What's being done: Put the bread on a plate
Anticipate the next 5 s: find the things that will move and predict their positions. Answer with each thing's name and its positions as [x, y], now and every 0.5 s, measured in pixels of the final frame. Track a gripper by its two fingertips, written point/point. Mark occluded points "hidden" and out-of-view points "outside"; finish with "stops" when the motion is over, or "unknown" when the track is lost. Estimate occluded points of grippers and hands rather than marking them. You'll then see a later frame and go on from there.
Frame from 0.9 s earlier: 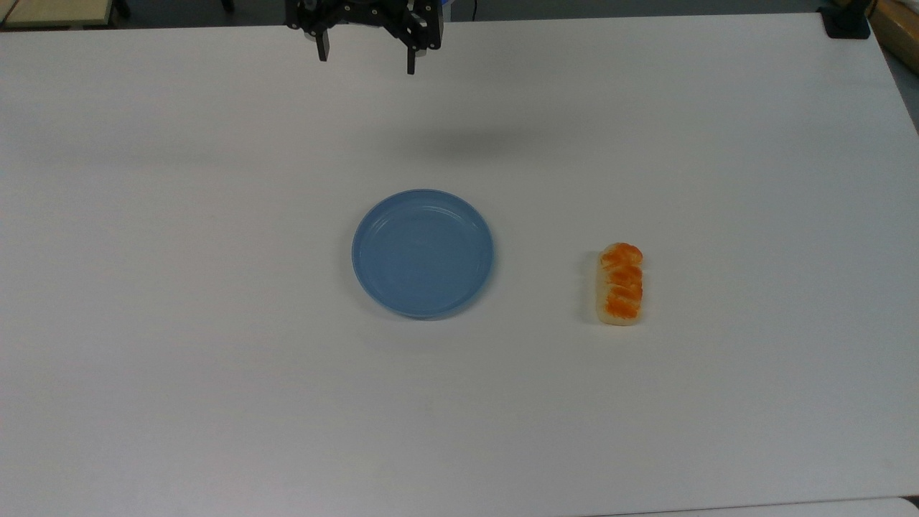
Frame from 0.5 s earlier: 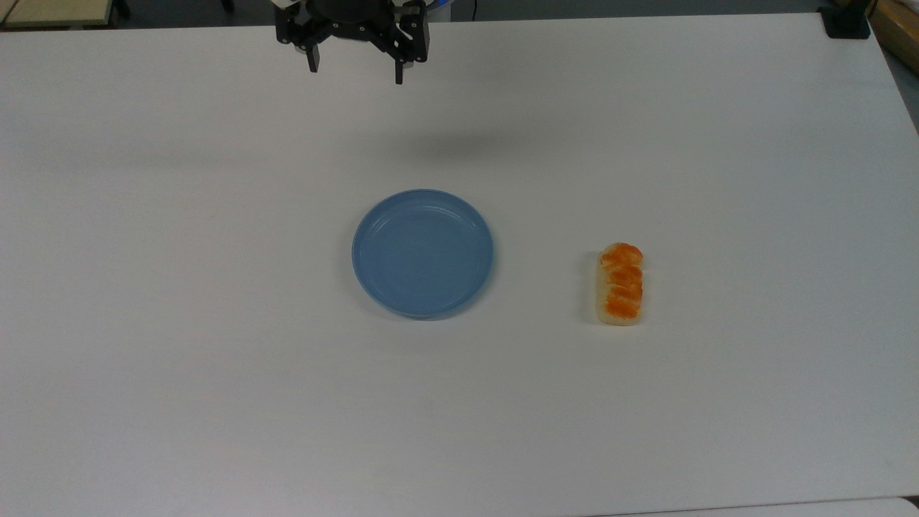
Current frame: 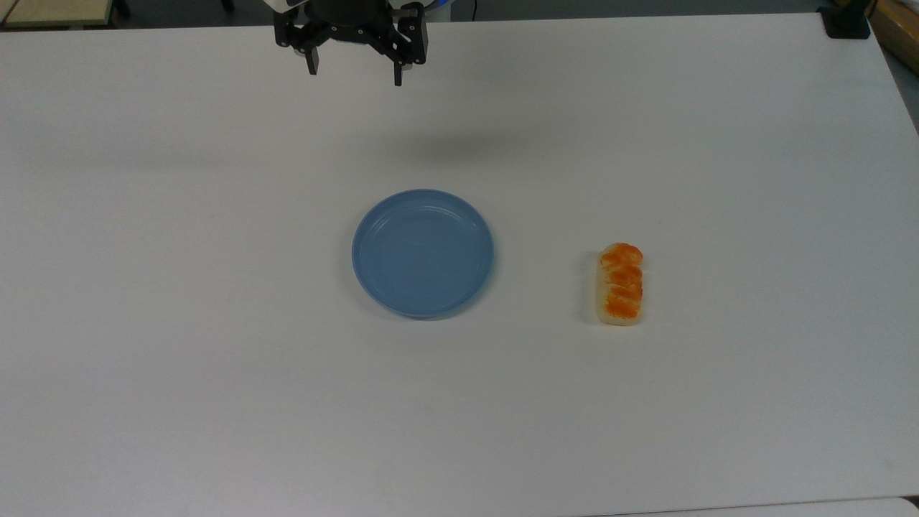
bread roll: [620, 284] [620, 284] [620, 284] [620, 284] [619, 285] [612, 279] [544, 259] [454, 247] [437, 249] stops
gripper: [318, 68]/[395, 79] [378, 116]/[453, 124] [510, 203]/[578, 212] [561, 250]/[626, 260] [587, 269]/[650, 280] [610, 286]/[633, 291] [525, 246]/[535, 249] [452, 242]/[461, 245] [416, 234]/[452, 249] [319, 148]/[388, 171] [226, 87]/[300, 109]

